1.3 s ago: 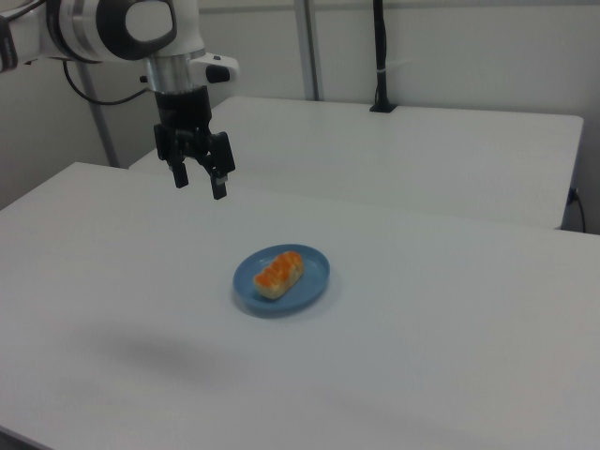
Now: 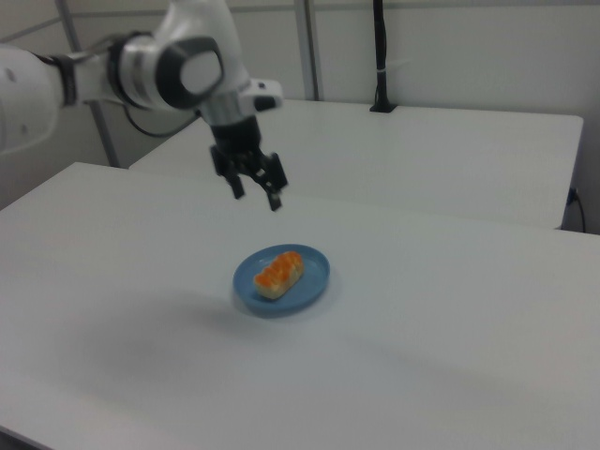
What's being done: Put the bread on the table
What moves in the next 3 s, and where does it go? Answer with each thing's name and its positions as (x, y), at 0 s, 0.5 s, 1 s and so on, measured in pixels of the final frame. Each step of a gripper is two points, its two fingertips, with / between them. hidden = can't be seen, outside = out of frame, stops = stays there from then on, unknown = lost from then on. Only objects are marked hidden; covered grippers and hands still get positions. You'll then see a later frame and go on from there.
orange-topped bread roll: (278, 275) (278, 275) (289, 272) (316, 266) (345, 266) (382, 294) (418, 320)
gripper: (278, 210)/(245, 200) (297, 255)/(265, 245) (290, 279)/(262, 270) (291, 270)/(276, 266) (361, 268)/(341, 267) (429, 317)/(406, 314) (437, 295)/(396, 289)

